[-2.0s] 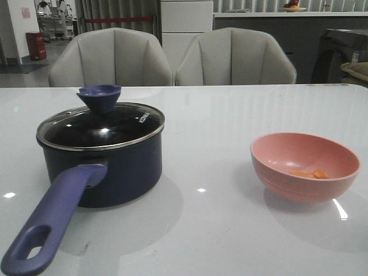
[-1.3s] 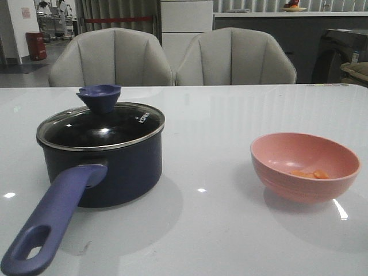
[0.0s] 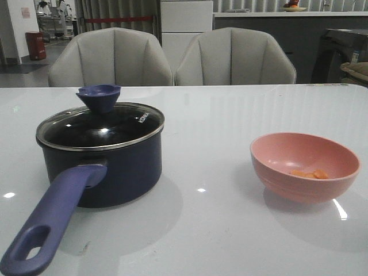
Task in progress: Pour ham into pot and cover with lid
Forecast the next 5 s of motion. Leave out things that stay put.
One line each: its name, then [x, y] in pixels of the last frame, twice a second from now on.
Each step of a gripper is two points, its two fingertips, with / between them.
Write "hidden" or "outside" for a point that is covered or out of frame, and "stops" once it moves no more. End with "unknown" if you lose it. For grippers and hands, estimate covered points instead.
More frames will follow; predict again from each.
glass lid with blue knob: [101, 122] [101, 122] [101, 122] [101, 122] [101, 122] [101, 122] [101, 122] [101, 122] [101, 122] [101, 119] [100, 113]
left gripper: outside outside outside [19, 51]/[82, 53] [31, 63]/[92, 65] [51, 83]/[110, 85] [71, 103]/[127, 105] [76, 109]/[130, 111] [79, 109]/[128, 111] [80, 106]/[128, 108] [79, 101]/[127, 103]

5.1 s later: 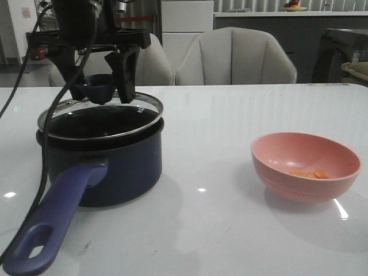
glass lid with blue knob: [100, 112] [49, 101] [19, 114] [1, 145] [3, 171] [7, 171] stops
left gripper: [79, 99]/[127, 102] [25, 86]/[76, 89] outside outside outside outside [0, 166]/[0, 167] outside outside outside outside

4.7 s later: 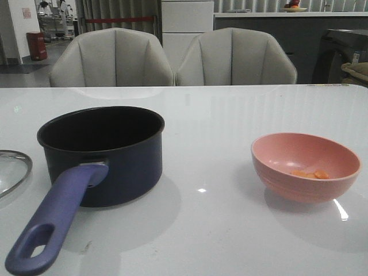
pink bowl: [305, 167] [305, 167] [305, 167] [305, 167] [305, 167] [305, 167] [301, 158] [266, 113] [175, 49] [140, 50] [111, 51]
orange ham slices: [310, 176] [310, 176] [310, 176] [310, 176] [310, 176] [310, 176] [306, 167] [268, 122] [173, 67] [142, 77] [114, 85]
right gripper: outside outside outside outside [357, 122]/[367, 132] [341, 152]/[367, 164] [330, 160]/[353, 168] [295, 116]/[309, 121] [202, 46]/[215, 49] [147, 43]/[158, 42] [103, 44]/[114, 40]

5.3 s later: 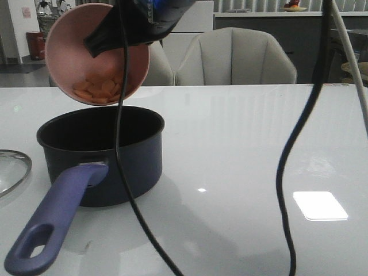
pink bowl: [97, 54] [97, 48] [102, 55] [104, 69] [97, 72] [93, 60] [88, 47] [86, 38] [93, 45] [95, 41] [97, 26]
orange ham slices: [101, 88] [103, 81] [116, 91] [123, 104] [114, 109] [101, 98] [86, 85] [77, 77] [91, 87] [93, 82] [102, 70]
right gripper: [89, 49]/[99, 45] [88, 46]/[98, 41] [98, 62]/[105, 56] [115, 79]/[119, 71] [118, 81]/[122, 72] [106, 62]/[112, 55] [91, 38]/[99, 34] [82, 20]/[95, 20] [102, 32]/[124, 39] [112, 36]/[125, 36] [119, 33]/[131, 35]

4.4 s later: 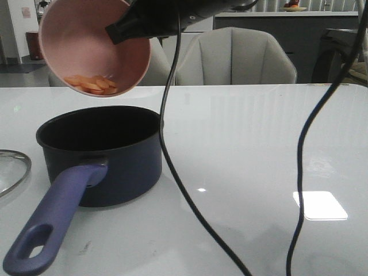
pink bowl: [95, 44] [96, 28] [97, 16] [95, 15] [95, 20] [126, 26] [221, 39] [297, 93] [298, 146] [299, 164] [301, 183]
orange ham slices: [92, 85] [100, 72] [106, 61] [102, 58] [116, 114] hidden hidden hidden hidden hidden hidden
right gripper: [110, 36]/[124, 36] [117, 33]/[130, 35] [123, 32]/[134, 35] [122, 36]/[134, 41] [121, 49]/[133, 52] [151, 38]/[163, 41] [245, 29]/[258, 31] [331, 95]/[344, 100] [331, 137]/[349, 142] [325, 125]/[351, 126] [318, 112]/[353, 110]

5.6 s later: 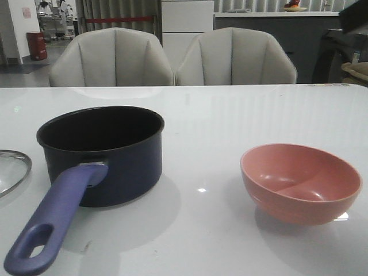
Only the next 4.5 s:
left gripper: outside outside outside outside outside [0, 141]/[0, 142] [0, 150]/[0, 151] [0, 165]/[0, 166] [0, 163]/[0, 165] [0, 160]/[0, 161]

